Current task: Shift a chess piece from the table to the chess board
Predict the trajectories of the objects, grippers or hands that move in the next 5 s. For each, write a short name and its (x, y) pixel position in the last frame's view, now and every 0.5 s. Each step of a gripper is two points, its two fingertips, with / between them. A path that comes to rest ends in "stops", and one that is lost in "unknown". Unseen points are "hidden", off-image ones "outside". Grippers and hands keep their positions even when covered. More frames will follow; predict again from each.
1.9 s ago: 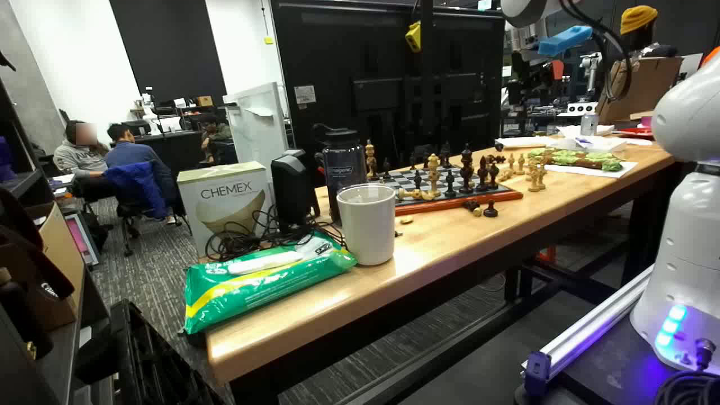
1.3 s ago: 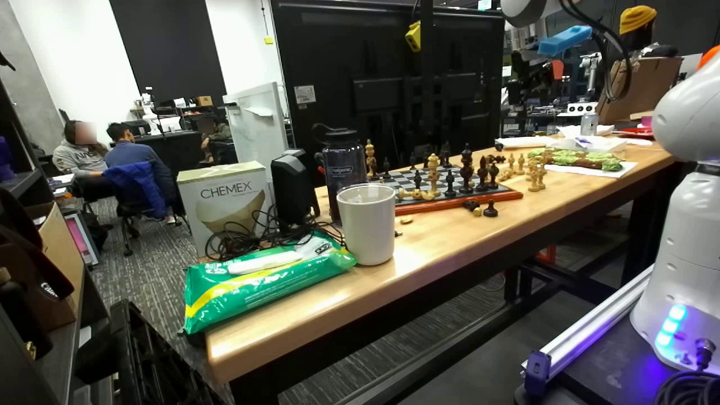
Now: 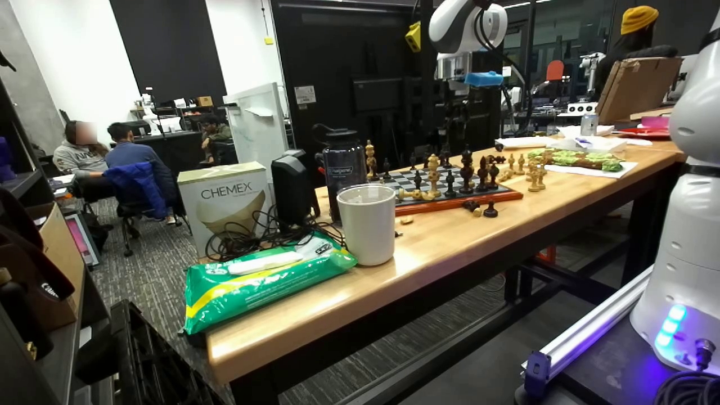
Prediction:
gripper: (460, 140)/(445, 145) (455, 137)/(441, 142) (450, 137)/(438, 142) (436, 136)/(425, 141) (431, 137)/(420, 142) (431, 137)/(420, 142) (431, 137)/(420, 142) (431, 137)/(420, 142) (427, 139)/(416, 144) stops

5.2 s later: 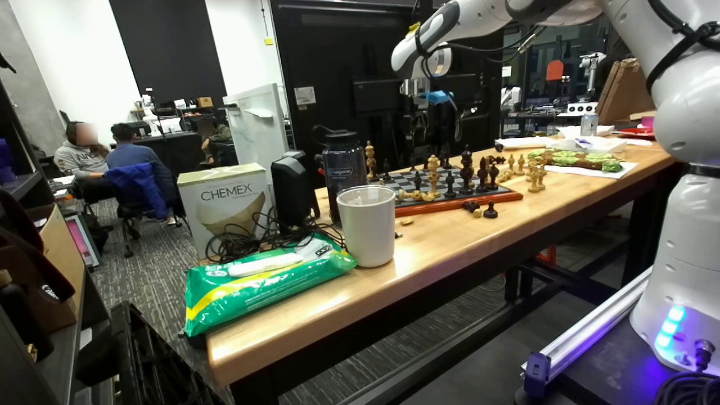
dark chess piece: (413, 162) (413, 162) (413, 162) (413, 162) (413, 162) (413, 162) (413, 162) (413, 162) (413, 161) (410, 153) (408, 143)
gripper: (422, 141)/(411, 146) (420, 144)/(410, 149) (420, 148)/(409, 153) (420, 151)/(410, 155) (420, 153)/(410, 157) (420, 155)/(411, 159) (419, 159)/(411, 162) (417, 162)/(414, 163) (417, 162)/(415, 163) (414, 153)/(411, 154) (410, 141)/(408, 143)

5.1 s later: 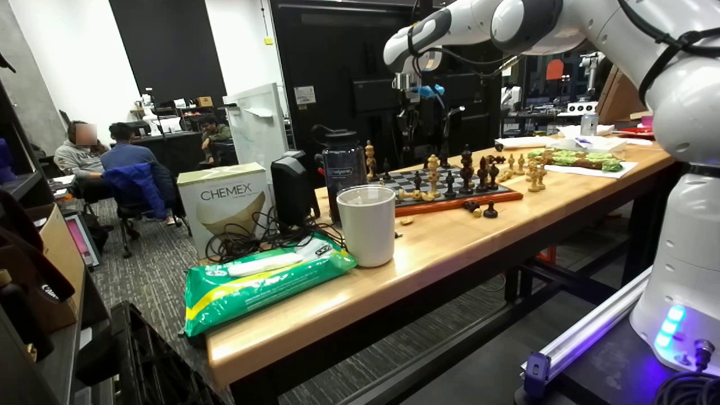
dark chess piece: (407, 142) (404, 134) (403, 132) (403, 142) (402, 149) (401, 153) (401, 158) (401, 161) (400, 164) stops
gripper: (410, 140)/(407, 142) (408, 137)/(405, 138) (408, 136)/(406, 137) (408, 145)/(405, 146) (407, 154)/(405, 156) (405, 159)/(403, 160) (404, 159)/(403, 160) (405, 160)/(403, 162) stops

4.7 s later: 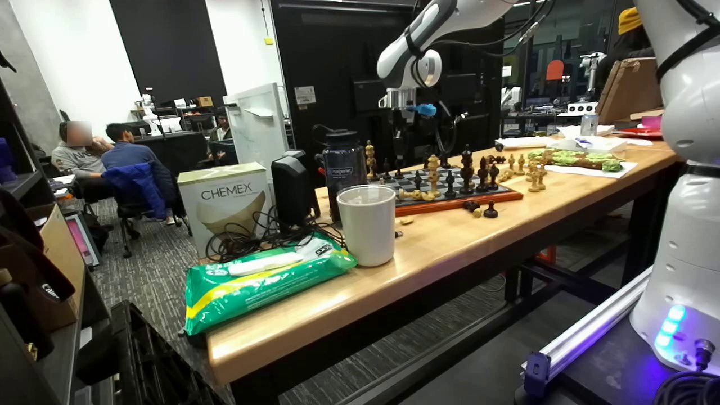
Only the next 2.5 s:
gripper: (402, 165)/(401, 167) (402, 166)/(401, 168) (402, 165)/(400, 168) (402, 154)/(397, 159) (408, 141)/(399, 145) (412, 128)/(397, 132)

